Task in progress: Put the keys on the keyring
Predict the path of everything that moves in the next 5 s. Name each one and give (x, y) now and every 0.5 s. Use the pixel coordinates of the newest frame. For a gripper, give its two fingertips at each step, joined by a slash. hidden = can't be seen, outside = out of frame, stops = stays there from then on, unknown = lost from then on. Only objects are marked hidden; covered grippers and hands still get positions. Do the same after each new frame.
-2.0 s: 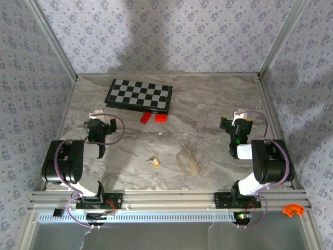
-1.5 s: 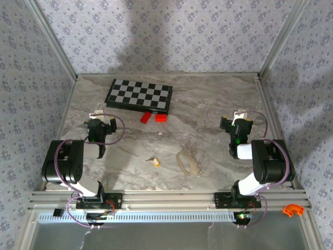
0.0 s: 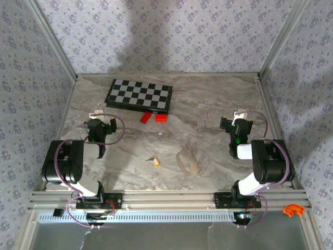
robot's left gripper: (92, 121)/(110, 119) (92, 121)/(110, 119) (92, 121)/(110, 119) (91, 119)/(109, 116) (107, 113)/(126, 113) (139, 132)/(154, 133) (144, 137)/(157, 137) stops
robot's right gripper: (227, 117)/(245, 120) (227, 117)/(245, 120) (227, 117)/(245, 120) (225, 117)/(244, 119) (213, 111)/(232, 114) (192, 137)/(207, 136) (180, 141)/(191, 138) (182, 144)/(187, 142) (182, 144)/(188, 142) stops

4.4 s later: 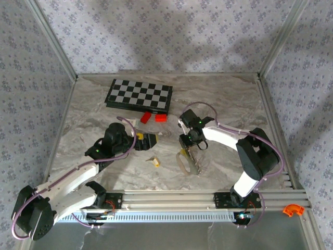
robot's right gripper: (184, 144)/(189, 142) (182, 146)/(190, 143) (184, 146)/(190, 143) (188, 145)/(194, 143) (178, 139)/(183, 137) (179, 143)/(183, 141) (180, 146)/(184, 144) (179, 146)/(186, 143) (180, 146)/(185, 144) (181, 147)/(186, 146) (183, 148)/(185, 147)

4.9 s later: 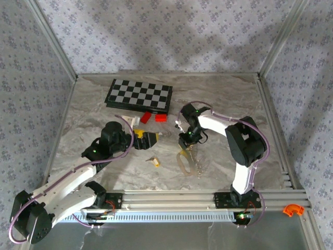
metal keyring holder plate: (189, 161) (189, 162) (189, 162) (189, 163) (189, 163) (189, 164) (185, 159) (178, 147) (171, 135) (170, 134) (169, 133)
robot's left gripper: (145, 132)/(157, 134) (145, 132)/(157, 134) (145, 132)/(157, 134) (145, 132)/(157, 134) (145, 132)/(157, 134) (145, 129)/(157, 132) (145, 128)/(156, 133) (150, 121)/(159, 131) (156, 117)/(160, 129) (162, 121)/(164, 134) (165, 118)/(167, 130)
robot's right gripper: (183, 148)/(185, 147) (182, 148)/(186, 146) (181, 149)/(185, 146) (182, 149)/(184, 148) (182, 150)/(183, 149) (183, 148)/(184, 148) (181, 146)/(181, 146) (176, 136)/(176, 136) (172, 121)/(172, 121) (174, 114)/(174, 114) (172, 118)/(172, 117)

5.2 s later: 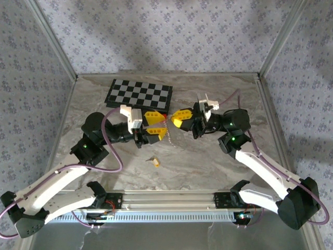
metal keyring holder plate: (169, 133) (169, 133) (170, 134) (172, 135) (170, 136) (167, 137) (166, 142) (164, 146) (164, 148) (164, 148) (168, 146)
robot's left gripper: (164, 118)/(167, 128) (164, 116)/(166, 125) (165, 117)/(167, 122) (166, 118)/(167, 122) (167, 118)/(168, 122) (168, 121)/(168, 121) (165, 125)/(165, 125) (163, 136)/(163, 136) (164, 137)/(164, 137) (164, 137)/(164, 137) (163, 132)/(164, 141)
robot's right gripper: (172, 118)/(172, 118) (171, 120)/(171, 120) (171, 121)/(171, 120) (171, 122)/(171, 122) (171, 122)/(171, 122) (171, 122)/(171, 122) (175, 132)/(175, 124) (169, 138)/(170, 131) (167, 138)/(167, 135) stops

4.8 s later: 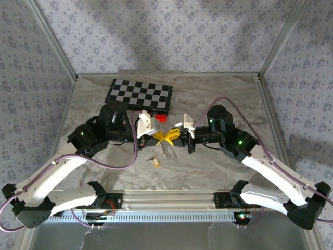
metal keyring holder plate: (168, 148) (167, 143) (167, 138) (166, 134) (170, 136) (169, 136) (167, 136) (166, 137) (165, 137) (166, 138) (167, 143)
robot's left gripper: (164, 137)/(164, 137) (156, 130)/(158, 141) (160, 125)/(162, 132) (163, 122)/(164, 127) (165, 121)/(166, 124) (165, 121)/(166, 125) (165, 122)/(166, 125) (164, 122)/(165, 126) (164, 124)/(164, 124) (163, 125)/(163, 125) (163, 131)/(163, 131)
robot's right gripper: (166, 138)/(166, 138) (166, 131)/(166, 131) (167, 126)/(167, 126) (168, 123)/(168, 123) (168, 123)/(168, 123) (168, 123)/(168, 123) (167, 124)/(167, 124) (167, 125)/(167, 124) (166, 126)/(166, 125) (169, 132)/(169, 125) (168, 137)/(168, 131)

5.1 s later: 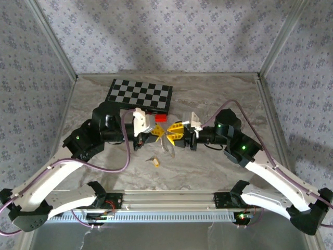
metal keyring holder plate: (167, 144) (165, 144) (165, 143) (170, 135) (170, 135) (169, 136) (169, 137) (169, 138) (169, 140) stops
robot's left gripper: (163, 132)/(163, 132) (163, 134)/(163, 134) (163, 128)/(164, 134) (159, 125)/(161, 131) (163, 123)/(165, 129) (166, 122)/(167, 127) (167, 125)/(167, 125) (167, 128)/(167, 128) (167, 131)/(167, 131) (167, 132)/(167, 132) (163, 127)/(164, 135)
robot's right gripper: (167, 136)/(168, 131) (165, 135)/(166, 133) (167, 132)/(167, 132) (172, 123)/(172, 123) (170, 125)/(170, 124) (170, 126)/(170, 126) (169, 127)/(169, 127) (170, 130)/(170, 125) (171, 134)/(171, 129) (169, 134)/(169, 132) (169, 131)/(169, 131)

